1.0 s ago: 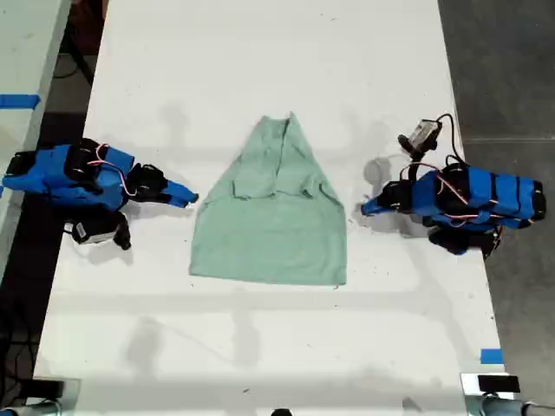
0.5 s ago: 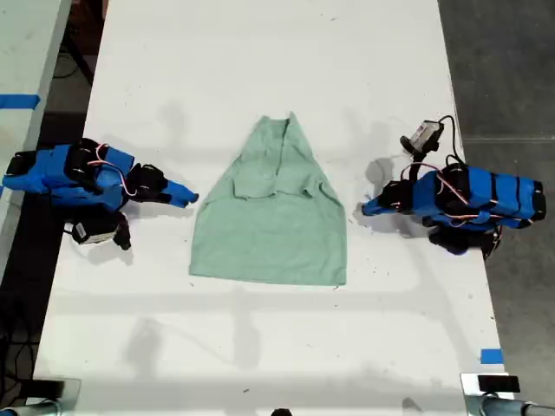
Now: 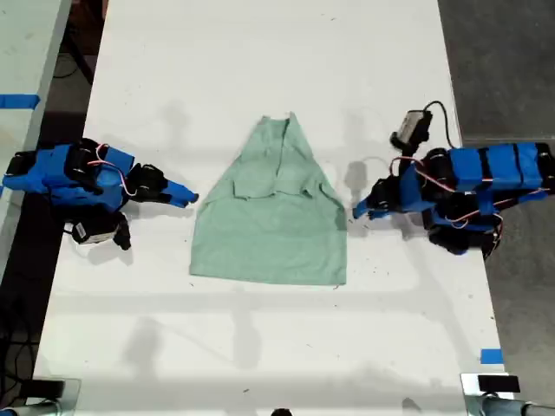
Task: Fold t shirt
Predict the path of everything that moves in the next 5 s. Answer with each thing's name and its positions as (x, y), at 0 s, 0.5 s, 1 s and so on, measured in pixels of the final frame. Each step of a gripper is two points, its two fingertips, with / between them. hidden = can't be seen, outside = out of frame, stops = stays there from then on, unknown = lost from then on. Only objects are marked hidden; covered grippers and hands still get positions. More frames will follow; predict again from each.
robot's right gripper: (372, 215)/(363, 212) (362, 237)/(345, 235) (353, 244)/(349, 244) (339, 238)/(336, 238) (302, 236)/(300, 236) (284, 241)/(264, 244) (314, 211)/(312, 211) (376, 216)/(375, 216) stops

